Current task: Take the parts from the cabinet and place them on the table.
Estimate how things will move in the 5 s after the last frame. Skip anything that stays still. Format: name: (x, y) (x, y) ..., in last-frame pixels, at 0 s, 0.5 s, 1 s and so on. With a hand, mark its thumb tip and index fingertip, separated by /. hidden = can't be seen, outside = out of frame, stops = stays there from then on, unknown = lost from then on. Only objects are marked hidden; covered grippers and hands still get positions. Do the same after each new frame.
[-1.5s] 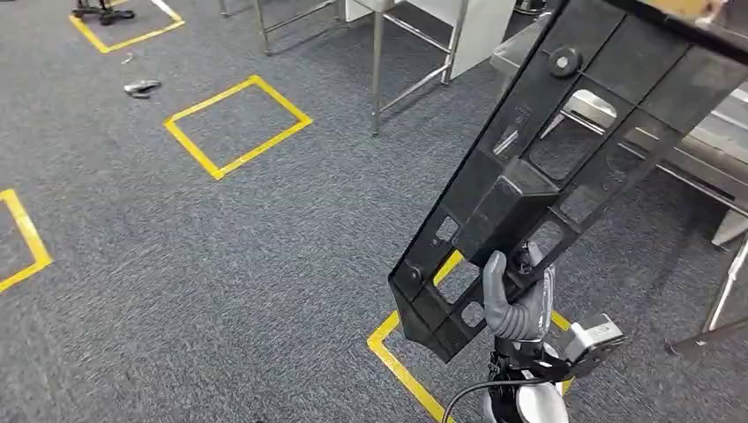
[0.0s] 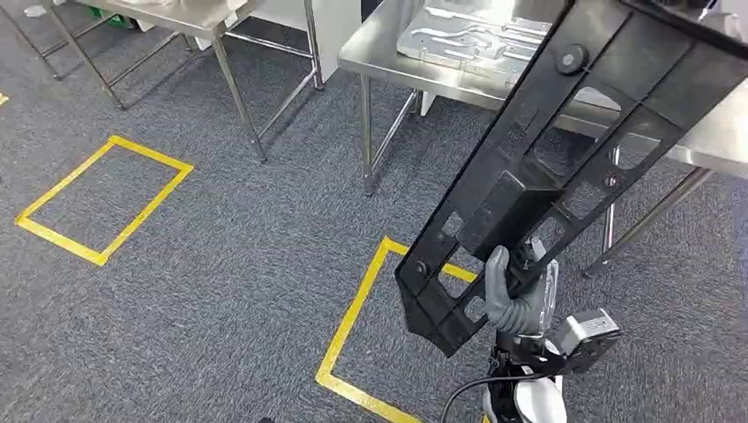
black plastic panel with cutouts: (561, 158) (556, 158) (552, 158) (547, 158) (550, 158) (554, 156) (558, 154) (562, 152) (557, 150) (551, 149) (543, 144)
right robot hand: (500, 249)/(534, 240) (496, 247)/(529, 237) (492, 245)/(524, 234) (487, 243)/(519, 231) (487, 243)/(519, 230) (487, 245)/(520, 232) (487, 248)/(521, 234) (487, 250)/(522, 236) (479, 261)/(515, 244) (470, 273)/(507, 253) (464, 276)/(503, 253)

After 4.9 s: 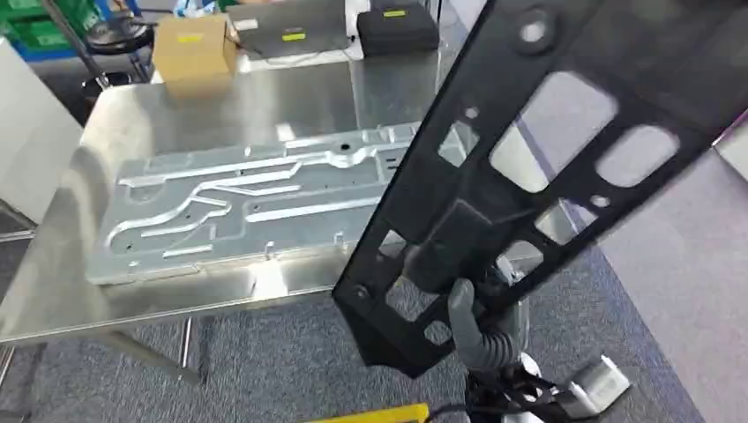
black plastic panel with cutouts: (547, 147) (529, 129) (510, 110) (487, 102) (464, 118) (473, 158) (477, 174) (477, 182) (469, 183) (459, 182) (452, 180)
right robot hand: (463, 282)/(501, 259) (471, 252)/(508, 230) (479, 222)/(514, 200) (490, 201)/(519, 178) (495, 197)/(512, 172) (495, 208)/(506, 182) (486, 204)/(496, 180) (477, 197)/(484, 174) (465, 197)/(468, 175) (453, 200)/(452, 177) (447, 200)/(446, 177)

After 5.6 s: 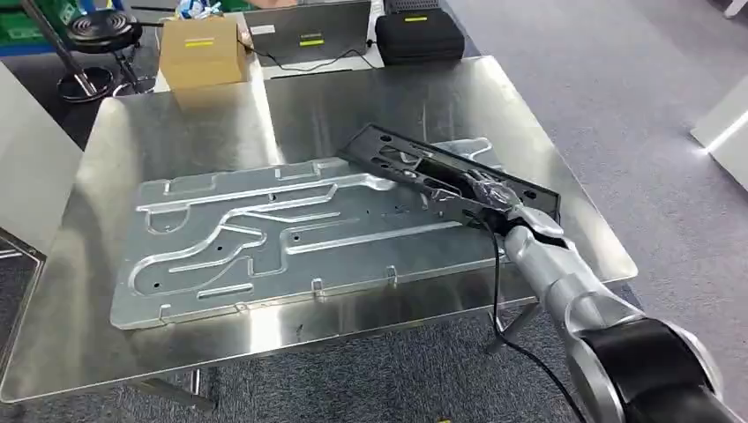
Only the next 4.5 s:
black plastic panel with cutouts: (448, 176) (443, 179) (439, 179) (436, 180) (440, 182) (429, 177) (425, 161) (416, 140) (379, 116) (341, 92)
right robot hand: (453, 197)/(464, 173) (450, 200)/(459, 175) (460, 188)/(469, 161) (499, 131)/(500, 95) outside outside outside (520, 196)/(561, 107) (519, 236)/(552, 158) (518, 276)/(543, 209)

